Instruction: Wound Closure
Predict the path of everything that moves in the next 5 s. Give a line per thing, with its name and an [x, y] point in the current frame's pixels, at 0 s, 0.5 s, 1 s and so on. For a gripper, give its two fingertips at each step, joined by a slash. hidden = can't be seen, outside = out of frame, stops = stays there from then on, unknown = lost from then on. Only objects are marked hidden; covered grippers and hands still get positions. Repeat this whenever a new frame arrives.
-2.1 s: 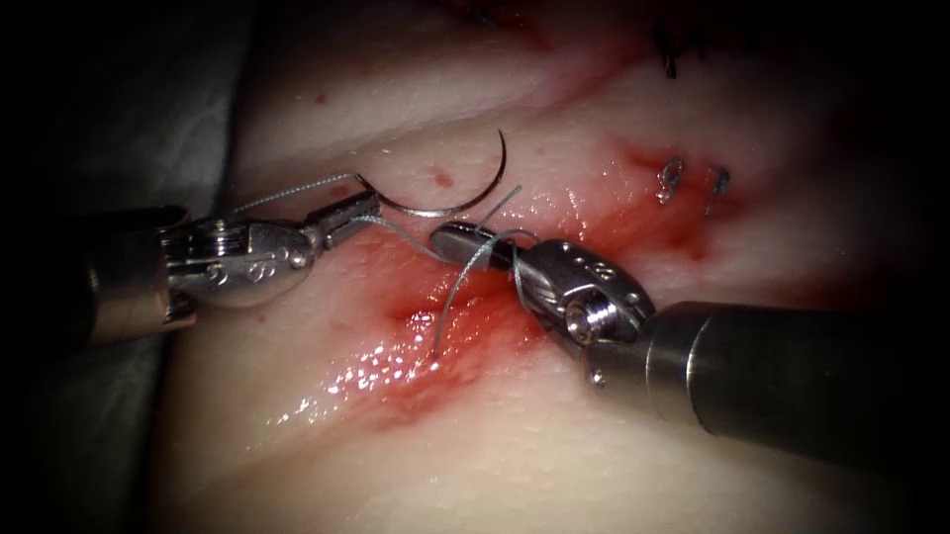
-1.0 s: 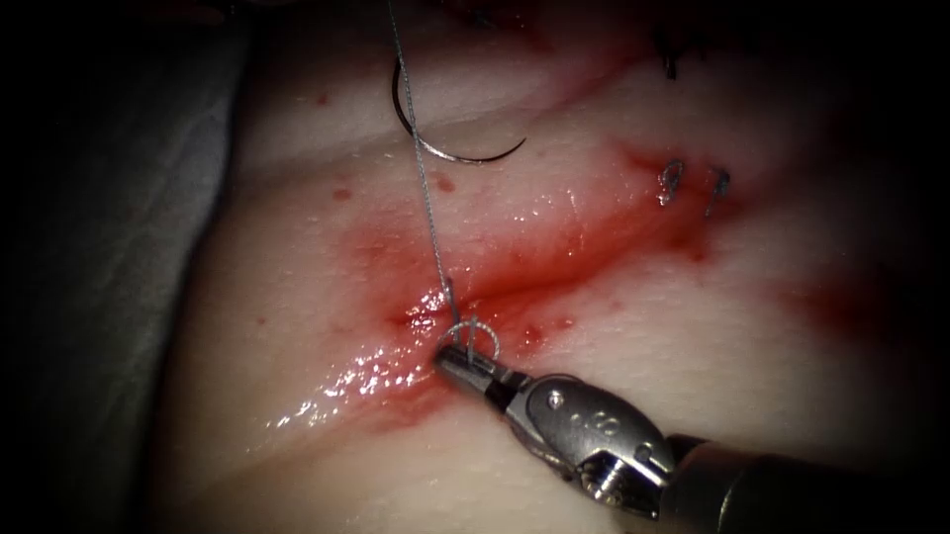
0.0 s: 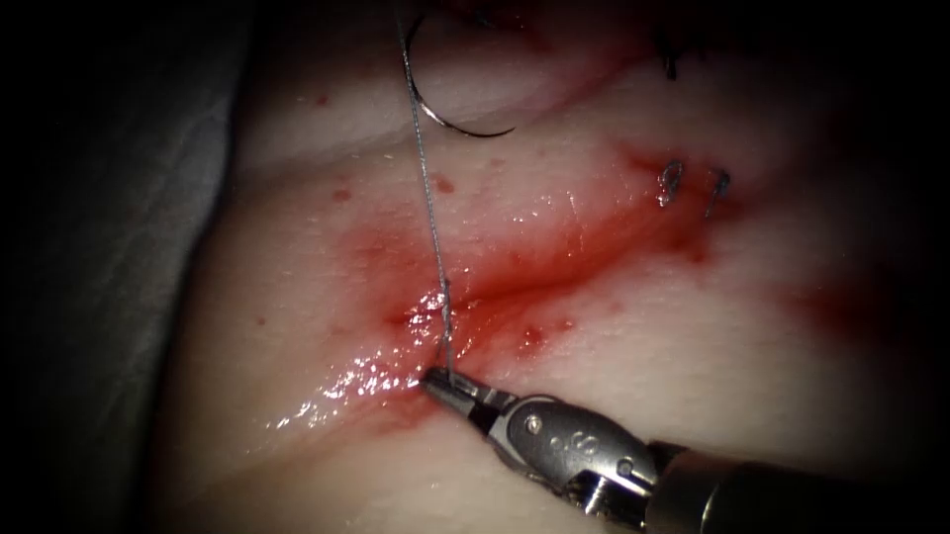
curved suture needle: [442, 101] [433, 86] [430, 95] [427, 104] [426, 132] [433, 150] stops
grey-green suture thread: [426, 197] [425, 211] [426, 217] [427, 223] [419, 247] [404, 270] [410, 267] [411, 274] [401, 281] [392, 289] [373, 299]
left gripper: outside outside outside outside [328, 102]/[335, 114] [353, 233]/[361, 248] [373, 209]/[380, 223] [387, 203]/[393, 218] [364, 195]/[370, 212] [352, 205]/[357, 222] [339, 245]/[344, 260]
right gripper: [429, 372]/[422, 383] [423, 405]/[416, 415] [430, 412]/[405, 455] [436, 418]/[395, 494] [439, 362]/[420, 431] [389, 211]/[384, 223] [380, 209]/[377, 225] [387, 316]/[407, 339] [397, 392]/[453, 427] [400, 422]/[449, 448] [420, 415]/[433, 421]

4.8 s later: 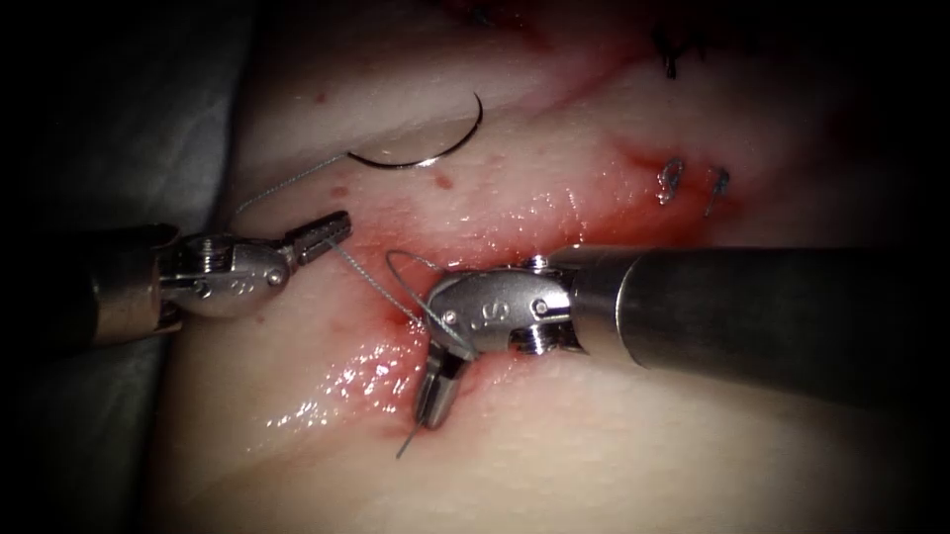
curved suture needle: [435, 147] [432, 151] [425, 181] [382, 251] [350, 308] [339, 337] [334, 356] [333, 366] [332, 377] [330, 383] [330, 393]
grey-green suture thread: [383, 291] [359, 311] [341, 378] [355, 397] [364, 408] [371, 401] [390, 383] [393, 384] stops
left gripper: [346, 215]/[350, 231] [328, 289]/[335, 304] [316, 478]/[324, 495] outside outside outside outside outside outside outside outside
right gripper: [420, 421]/[432, 427] [420, 405]/[433, 411] [429, 332]/[442, 340] [437, 278]/[451, 286] [442, 249]/[455, 257] [434, 237]/[444, 246] [416, 194]/[422, 208] [420, 206]/[426, 219] [424, 217]/[430, 229] [427, 223]/[433, 235] [427, 179]/[435, 214]

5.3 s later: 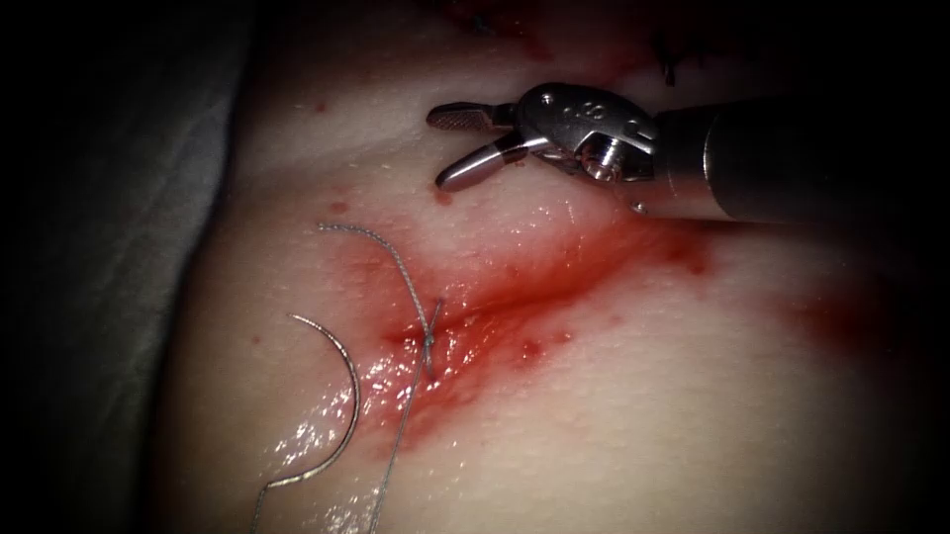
curved suture needle: [330, 408] [316, 389] [308, 348] [293, 305] [311, 270] [353, 237] [324, 263] [316, 253] [309, 237] stops
grey-green suture thread: [401, 377] [416, 378] [423, 375] [444, 329] [458, 304] [466, 304] [465, 309] [452, 316] [450, 308] stops
left gripper: outside outside [364, 389]/[373, 409] [373, 311]/[382, 332] [408, 253]/[417, 271] [457, 242]/[465, 257] [474, 289]/[480, 305] [483, 328]/[489, 343] [492, 316]/[498, 334] [502, 315]/[508, 333] [512, 314]/[518, 332]
right gripper: [427, 117]/[438, 185] [473, 107]/[481, 179] [497, 201]/[504, 290] [479, 263]/[479, 311] [460, 281]/[456, 297] [450, 271]/[444, 289] [463, 226]/[446, 247] [491, 241]/[450, 284] [537, 243]/[509, 265] [534, 240]/[507, 254] [531, 237]/[505, 243]

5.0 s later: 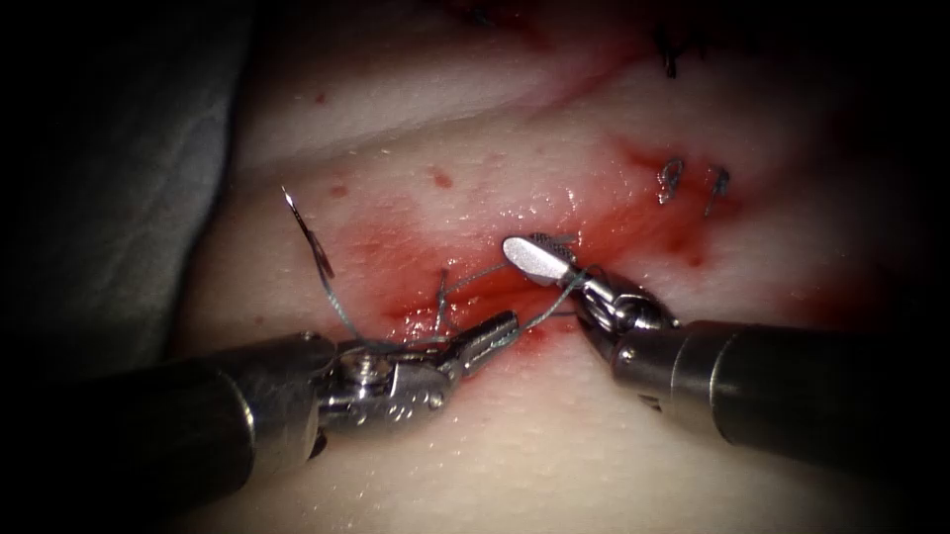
curved suture needle: [310, 234] [294, 206] [277, 177] [265, 152] [254, 134] [244, 126] [249, 128] [253, 131] stops
grey-green suture thread: [453, 306] [441, 294] [430, 282] [423, 245] [426, 200] [432, 202] [436, 205] [440, 208] stops
left gripper: [512, 314]/[518, 332] [475, 257]/[481, 274] [438, 199]/[445, 216] [413, 108]/[419, 125] [408, 24]/[414, 40] outside outside outside outside outside outside
right gripper: [531, 237]/[505, 243] [489, 268]/[470, 276] [447, 298]/[436, 308] [429, 323]/[423, 336] [441, 343]/[436, 357] [439, 360]/[435, 375] [435, 371]/[430, 385] [432, 381]/[426, 394] stops

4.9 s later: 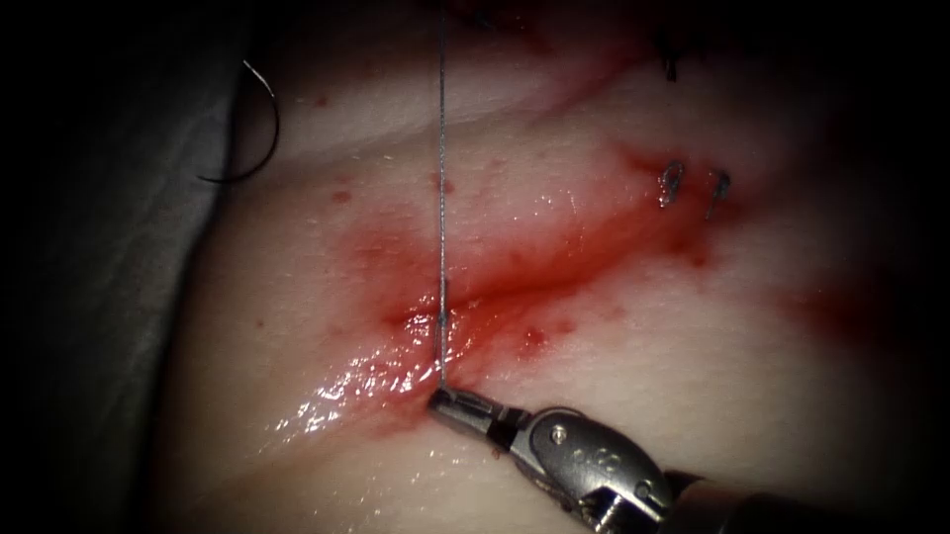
curved suture needle: [255, 133] [276, 124] [298, 115] [315, 108] [320, 109] [329, 110] [334, 112] [337, 113] [350, 115] [378, 119] [401, 125]
grey-green suture thread: [442, 211] [439, 220] [435, 230] [432, 237] [431, 237] [432, 237] [432, 237] [512, 185] [654, 102] [712, 89] [623, 71]
right gripper: [436, 393]/[429, 405] [442, 340]/[425, 374] [448, 286]/[422, 343] [445, 242]/[412, 316] [414, 237]/[382, 304] [402, 231]/[371, 296] [386, 226]/[355, 290] [369, 228]/[348, 271] [384, 249]/[373, 279] [441, 274]/[414, 352] [422, 357]/[396, 444]

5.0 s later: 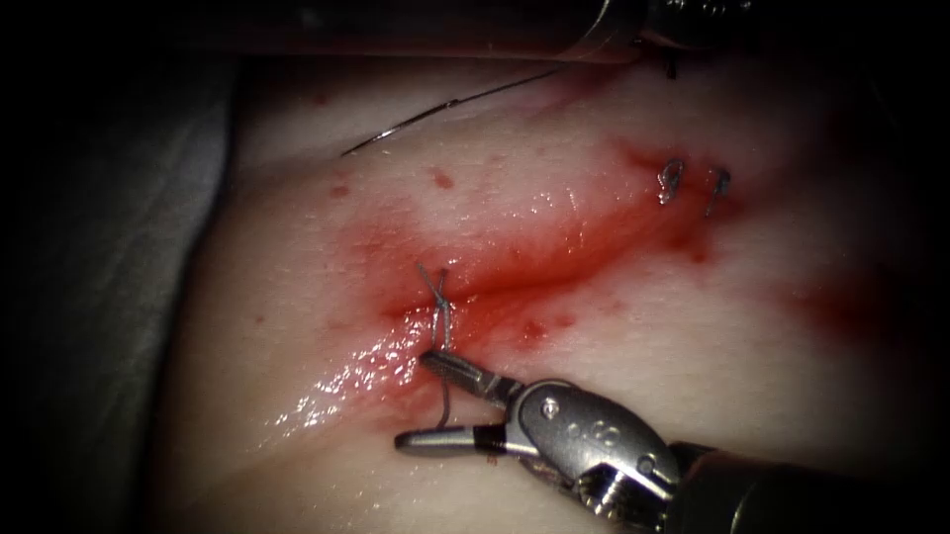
curved suture needle: [401, 125] [401, 151] [382, 190] [384, 172] [394, 145] [378, 160] [361, 151] stops
grey-green suture thread: [623, 71] [566, 139] [483, 176] [537, 166] [599, 170] [597, 187] [588, 185] stops
left gripper: [794, 0]/[816, 37] [658, 11]/[684, 136] [529, 34]/[551, 203] [612, 22]/[631, 165] [642, 39]/[656, 156] [549, 104]/[558, 227] [478, 12]/[509, 123] [411, 190]/[427, 309] [403, 367]/[409, 465] [435, 395]/[446, 446] [433, 399]/[438, 411]
right gripper: [422, 357]/[396, 444] [424, 360]/[398, 444] [422, 366]/[398, 450] [425, 372]/[400, 454] [427, 372]/[402, 454] [429, 374]/[404, 455] [425, 387]/[405, 458] [469, 352]/[451, 446] [498, 350]/[484, 446] [499, 347]/[487, 439] [499, 340]/[496, 427]

